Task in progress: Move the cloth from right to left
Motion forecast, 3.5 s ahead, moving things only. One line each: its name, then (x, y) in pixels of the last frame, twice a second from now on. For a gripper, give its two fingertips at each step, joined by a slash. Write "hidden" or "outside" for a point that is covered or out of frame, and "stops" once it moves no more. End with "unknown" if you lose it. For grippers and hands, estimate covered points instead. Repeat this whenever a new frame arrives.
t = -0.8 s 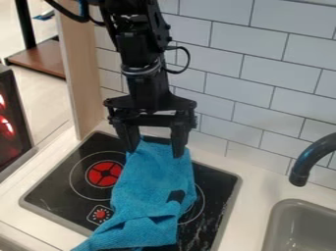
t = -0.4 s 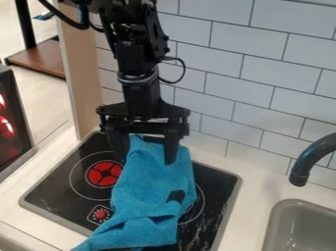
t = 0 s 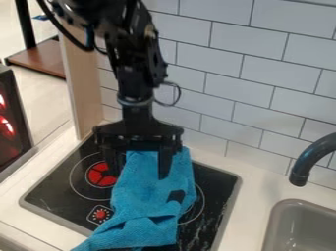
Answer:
blue cloth: (147, 197) (147, 197) (147, 197) (144, 194) (123, 184) (103, 171) (96, 171) (93, 175)
black robot gripper: (116, 175)/(163, 178) (120, 190)/(163, 193) (122, 201)/(163, 202) (121, 200)/(161, 199) (102, 183)/(140, 180) (81, 170)/(118, 164) (73, 169)/(110, 161) (69, 171)/(107, 161)

